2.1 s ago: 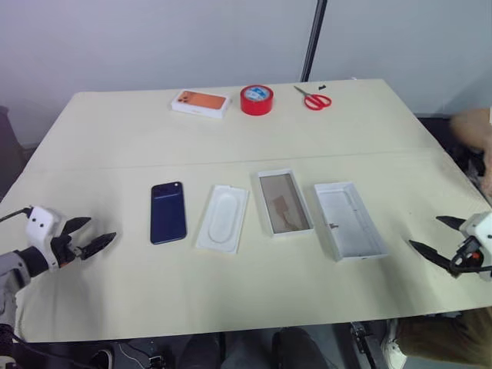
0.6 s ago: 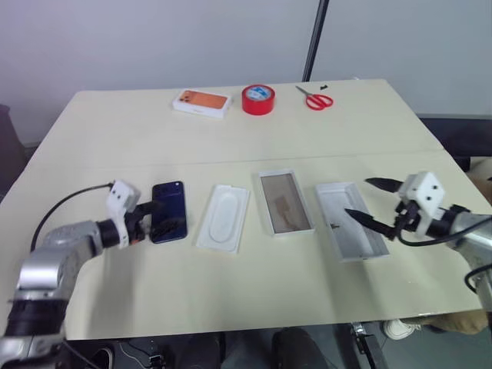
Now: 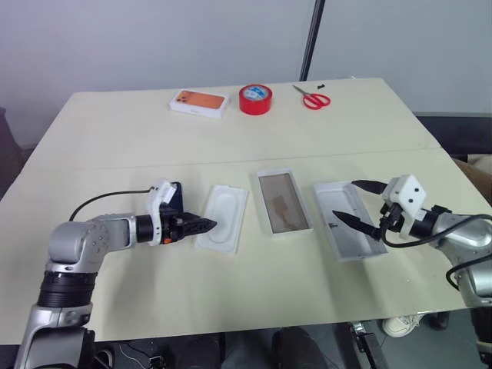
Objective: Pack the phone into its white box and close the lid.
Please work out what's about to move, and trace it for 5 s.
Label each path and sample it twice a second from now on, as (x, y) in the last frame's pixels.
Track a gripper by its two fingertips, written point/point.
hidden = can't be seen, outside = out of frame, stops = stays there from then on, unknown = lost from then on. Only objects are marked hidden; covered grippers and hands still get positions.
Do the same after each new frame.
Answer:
white molded insert tray: (223, 218) (225, 218) (225, 208) (223, 185) (225, 166) (234, 179) (244, 198) (244, 199) (246, 205) (247, 210) (249, 211)
white box base with brown interior: (284, 203) (284, 203) (284, 203) (277, 199) (258, 196) (245, 202) (245, 202) (246, 203) (248, 208) (249, 212) (250, 213)
left gripper: (203, 221)/(218, 224) (211, 224)/(217, 221) (210, 211)/(214, 209) (209, 190)/(212, 188) (211, 174)/(214, 172) (220, 183)/(225, 180) (221, 188)/(230, 186) (175, 171)/(199, 177) (165, 178)/(188, 186) stops
right gripper: (351, 182)/(332, 211) (347, 180)/(328, 208) (312, 200)/(302, 229) (276, 216)/(272, 236) (261, 214)/(257, 225) (274, 206)/(270, 224) (289, 198)/(284, 212) (247, 182)/(245, 183) (235, 205)/(234, 208) (237, 206)/(235, 208) (238, 197)/(237, 199)

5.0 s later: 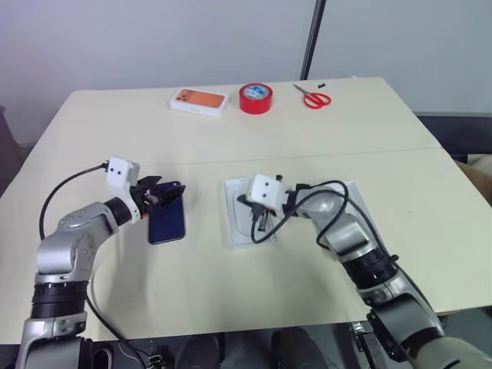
dark blue phone: (168, 213) (160, 215) (158, 217) (165, 215) (176, 208) (176, 207) (176, 205) (177, 199) (181, 195) (183, 194) (185, 193)
white molded insert tray: (249, 211) (242, 212) (237, 213) (236, 214) (240, 214) (238, 215) (238, 215) (238, 214) (232, 214) stops
white box base with brown interior: (250, 213) (242, 213) (237, 215) (236, 216) (240, 217) (238, 218) (238, 217) (238, 216) (232, 215) stops
white box lid with blue phone picture: (350, 221) (343, 218) (340, 217) (345, 219) (354, 223) (353, 222) (351, 221) (348, 219) stops
left gripper: (161, 177)/(185, 185) (147, 192)/(162, 195) (142, 212)/(149, 208) (158, 219)/(169, 214) (177, 218)/(187, 211) (179, 224)/(187, 219) (181, 219)/(187, 214) (182, 213)/(188, 208) (185, 211)/(191, 206) (188, 210)/(194, 206) (190, 209)/(196, 205)
right gripper: (238, 197)/(237, 199) (220, 199)/(218, 202) (187, 211)/(185, 216) (185, 213)/(184, 217) (190, 211)/(188, 216) (191, 212)/(189, 217) (205, 212)/(203, 225) (222, 211)/(221, 234) (226, 228)/(225, 246) (228, 238)/(227, 248) (228, 244)/(228, 248)

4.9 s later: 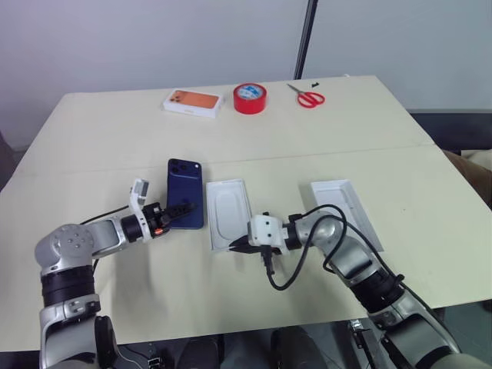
dark blue phone: (185, 194) (200, 193) (218, 193) (227, 192) (228, 194) (230, 196) (231, 198) (231, 198) (233, 198) (265, 201) (284, 203)
white molded insert tray: (229, 214) (229, 207) (229, 199) (228, 195) (229, 197) (231, 198) (231, 198) (231, 198) (234, 198) (265, 202) (284, 204)
white box base with brown interior: (229, 215) (229, 208) (229, 201) (228, 197) (229, 198) (231, 199) (231, 200) (231, 200) (234, 200) (265, 203) (284, 206)
white box lid with blue phone picture: (346, 218) (346, 218) (346, 218) (346, 218) (346, 218) (346, 218) (346, 218) (346, 218) (349, 219) (358, 222) (369, 224)
left gripper: (190, 210)/(196, 205) (203, 207)/(210, 202) (219, 204)/(228, 198) (226, 200)/(242, 189) (222, 199)/(237, 190) (218, 199)/(233, 190) (211, 201)/(226, 194) (194, 198)/(198, 196) (203, 204)/(206, 202) (241, 206)/(244, 203) (260, 209)/(263, 207)
right gripper: (229, 245)/(229, 249) (242, 227)/(240, 236) (261, 206)/(256, 222) (269, 192)/(262, 213) (266, 193)/(260, 213) (263, 193)/(257, 213) (262, 193)/(256, 213) (261, 193)/(259, 195) (254, 193)/(252, 195) (286, 204)/(285, 206) (306, 207)/(304, 210)

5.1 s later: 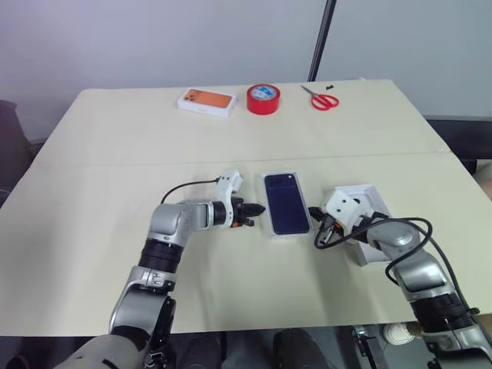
dark blue phone: (287, 204) (283, 203) (283, 203) (283, 203) (283, 203) (283, 203) (281, 203) (275, 202) (273, 202) (277, 202) hidden
white molded insert tray: (287, 204) (284, 204) (284, 204) (284, 204) (284, 204) (284, 204) (282, 204) (275, 203) (273, 203) (278, 203) hidden
white box base with brown interior: (287, 206) (284, 205) (284, 205) (284, 205) (284, 205) (284, 205) (282, 205) (275, 204) (273, 204) (278, 205) (281, 205)
white box lid with blue phone picture: (371, 224) (374, 222) (374, 222) (374, 222) (377, 222) (330, 176) (282, 150) (239, 196) (241, 200) (252, 197) (270, 200)
left gripper: (263, 210)/(266, 208) (230, 191)/(237, 196) (202, 178)/(213, 194) (210, 200)/(215, 225) (212, 204)/(218, 231) (212, 194)/(220, 217) (211, 185)/(221, 205) (212, 183)/(222, 197) (226, 202)/(229, 204) (241, 208)/(243, 210) (242, 202)/(244, 204)
right gripper: (309, 208)/(307, 210) (328, 207)/(318, 216) (348, 209)/(328, 227) (350, 218)/(336, 234) (351, 231)/(346, 235) (313, 185)/(309, 187) (274, 159)/(270, 158) (237, 202)/(233, 199) (238, 201)/(234, 198) (253, 192)/(249, 188) (284, 189)/(281, 189)

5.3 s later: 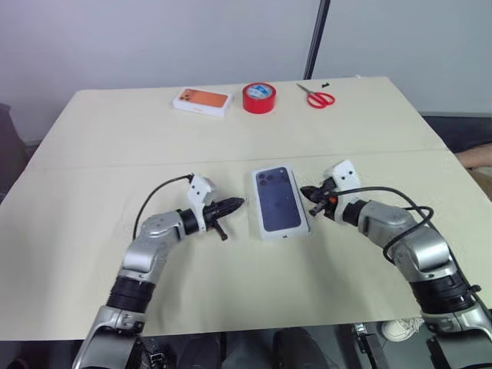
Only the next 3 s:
white box lid with blue phone picture: (280, 202) (283, 202) (287, 202) (291, 202) (290, 202) stops
left gripper: (243, 199)/(245, 201) (241, 200)/(243, 202) (251, 196)/(254, 198) (261, 192)/(264, 194) (282, 190)/(284, 192) (266, 196)/(272, 200) (211, 175)/(230, 189)
right gripper: (303, 188)/(300, 189) (308, 191)/(305, 193) (316, 193)/(313, 194) (324, 194)/(321, 196) (295, 209)/(293, 212) (299, 207)/(294, 212) (317, 184)/(301, 201)

